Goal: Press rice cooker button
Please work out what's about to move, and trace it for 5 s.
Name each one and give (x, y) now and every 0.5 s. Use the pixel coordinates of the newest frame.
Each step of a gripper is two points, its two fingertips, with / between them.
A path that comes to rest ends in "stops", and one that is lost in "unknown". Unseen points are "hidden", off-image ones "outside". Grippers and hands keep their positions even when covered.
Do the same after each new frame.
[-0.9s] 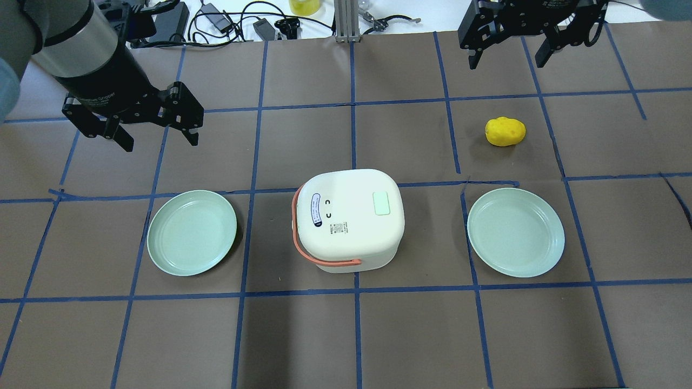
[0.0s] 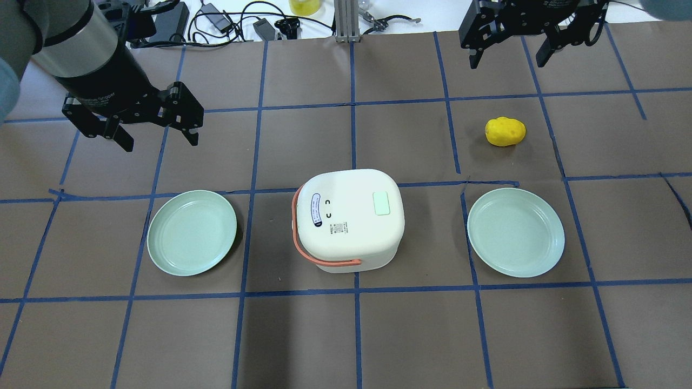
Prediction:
robot's right gripper: (476, 63)/(537, 62) (474, 64)/(536, 62) (481, 70)/(520, 69) (471, 95)/(472, 95) (415, 152)/(415, 152) (393, 180)/(393, 180) (387, 198)/(387, 198) stops

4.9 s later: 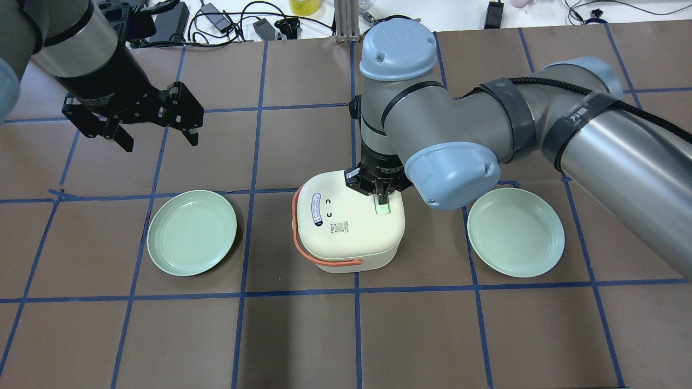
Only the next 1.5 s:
white rice cooker lid: (350, 214) (350, 214) (344, 207) (295, 194)
robot's right gripper: (383, 200)/(383, 200) (380, 190)/(390, 188) (391, 129)/(438, 126) (437, 77)/(494, 78)

